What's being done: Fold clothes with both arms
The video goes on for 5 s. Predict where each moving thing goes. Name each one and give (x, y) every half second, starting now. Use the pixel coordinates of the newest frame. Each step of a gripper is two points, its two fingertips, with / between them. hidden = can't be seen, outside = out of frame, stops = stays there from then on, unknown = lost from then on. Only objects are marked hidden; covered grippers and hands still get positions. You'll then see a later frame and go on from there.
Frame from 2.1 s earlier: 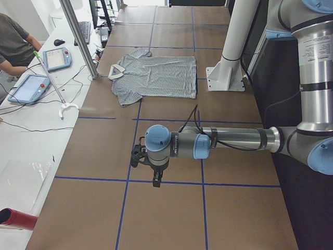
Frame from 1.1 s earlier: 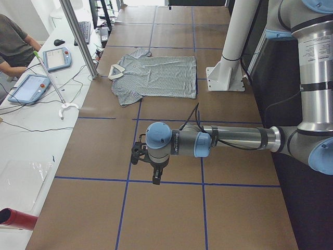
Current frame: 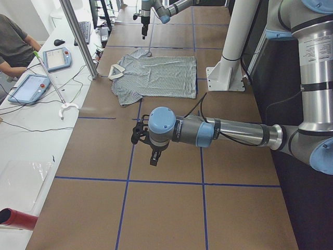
robot's right gripper: (144, 41)/(146, 38) (139, 49)/(142, 46) (138, 50)/(141, 47) (139, 50)/(141, 47) (139, 50)/(141, 48) (139, 50)/(141, 48) (140, 50)/(140, 49) (139, 49)/(139, 49) (140, 51)/(140, 51) (135, 57)/(135, 57) (132, 60)/(132, 60)

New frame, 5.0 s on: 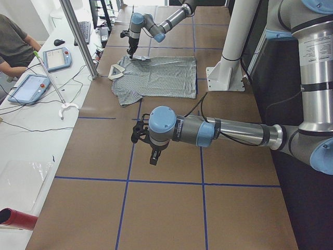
robot's left gripper: (155, 160)/(161, 142) (154, 158)/(159, 140) (137, 140)/(141, 123) (132, 108)/(134, 95) (122, 104)/(124, 94) (119, 106)/(120, 99) (120, 107)/(121, 102) (121, 108)/(122, 104) (121, 108)/(122, 105) (122, 103)/(122, 103) (127, 91)/(127, 91)
robot's right gripper: (132, 59)/(132, 59) (132, 62)/(133, 61) (134, 58)/(138, 55) (143, 50)/(147, 47) (148, 46)/(151, 44) stops

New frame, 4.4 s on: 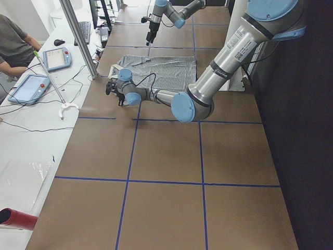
robot's left gripper: (122, 105)/(122, 105) (126, 94)/(126, 94) (131, 84)/(131, 84) (129, 81)/(129, 81) (127, 82)/(127, 82) (126, 82)/(126, 82) (130, 82)/(130, 77) (152, 76)/(151, 68) (161, 79)/(160, 71) stops
robot's right gripper: (148, 47)/(152, 44) (148, 47)/(152, 45) (148, 47)/(152, 44) (148, 47)/(152, 45) (148, 47)/(152, 45) (148, 47)/(152, 45) (149, 48)/(153, 45) (163, 56)/(168, 54) (183, 60)/(188, 58) (188, 57)/(193, 55) (189, 57)/(194, 54)

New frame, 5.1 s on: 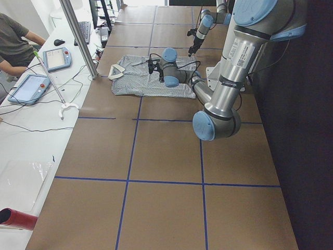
robot's left gripper: (160, 81)/(160, 72) (160, 81)/(160, 72) (160, 81)/(160, 72) (160, 82)/(160, 73) (161, 81)/(160, 72) (179, 87)/(177, 79) (188, 98)/(185, 91) (191, 100)/(188, 93) (193, 100)/(191, 94) stops

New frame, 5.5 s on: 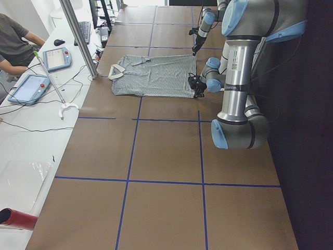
striped polo shirt: (154, 77) (158, 76) (161, 76) (163, 76) (156, 76) (150, 76) (146, 77) stops
robot's left gripper: (195, 97)/(195, 97) (200, 90)/(200, 90) (209, 86)/(209, 86) (203, 80)/(203, 80) (170, 80)/(170, 80) (145, 86)/(145, 86) (133, 91)/(133, 91) (130, 93)/(130, 93) (130, 93)/(130, 93) (130, 93)/(130, 92) (133, 92)/(132, 90)
robot's right gripper: (194, 56)/(194, 56) (196, 55)/(196, 55) (200, 51)/(200, 51) (194, 47)/(194, 46) (173, 43)/(173, 43) (149, 48)/(149, 48) (136, 53)/(136, 53) (133, 53)/(133, 53) (132, 54)/(133, 54) (133, 56)/(135, 55) (141, 53)/(144, 52)

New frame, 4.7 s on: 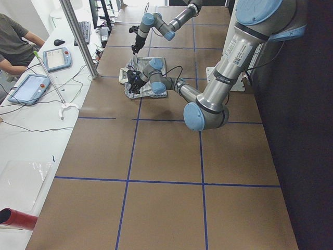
striped polo shirt: (145, 78) (145, 78) (145, 78) (145, 78) (145, 78) (145, 78) (145, 78) (154, 74) (165, 69) (173, 65) (173, 65)
robot's left gripper: (130, 93)/(130, 91) (135, 93)/(134, 90) (137, 92)/(136, 89) (137, 91)/(137, 88) (137, 90)/(137, 88) (137, 91)/(137, 88) (137, 92)/(137, 89) (137, 91)/(137, 88) (143, 84)/(143, 81) (160, 75)/(160, 72) (179, 83)/(177, 79)
robot's right gripper: (135, 55)/(137, 54) (145, 53)/(149, 51) (159, 57)/(163, 56) (160, 58)/(165, 57) (161, 59)/(166, 57) (162, 60)/(166, 58) (164, 59)/(164, 59) (170, 54)/(170, 54) (193, 45)/(193, 45) (205, 45)/(207, 43) (193, 44)/(198, 41)

